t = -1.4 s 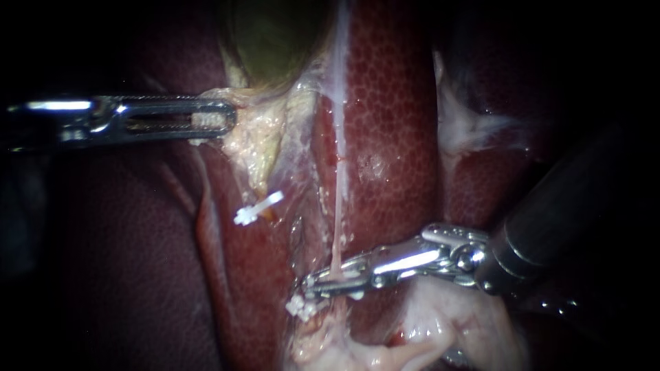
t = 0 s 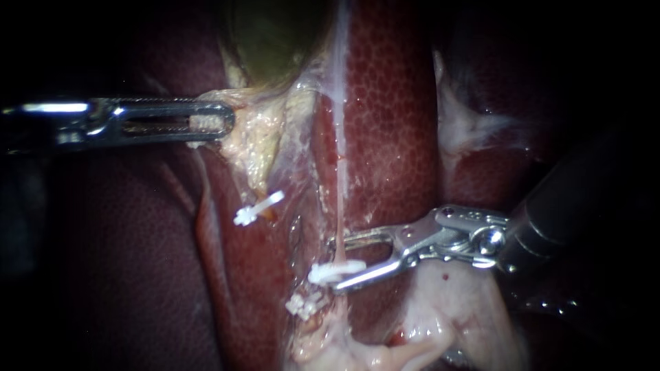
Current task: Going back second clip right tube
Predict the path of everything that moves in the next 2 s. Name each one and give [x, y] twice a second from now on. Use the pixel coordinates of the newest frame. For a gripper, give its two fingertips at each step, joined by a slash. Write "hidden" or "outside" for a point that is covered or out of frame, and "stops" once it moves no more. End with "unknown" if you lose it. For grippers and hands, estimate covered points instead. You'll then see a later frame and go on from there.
left gripper: [235, 120]/[233, 112] [234, 120]/[232, 113] [233, 121]/[231, 113] [250, 131]/[247, 124] [279, 148]/[277, 139]
right gripper: [332, 242]/[333, 289] [363, 213]/[367, 268] [394, 184]/[401, 247] stops

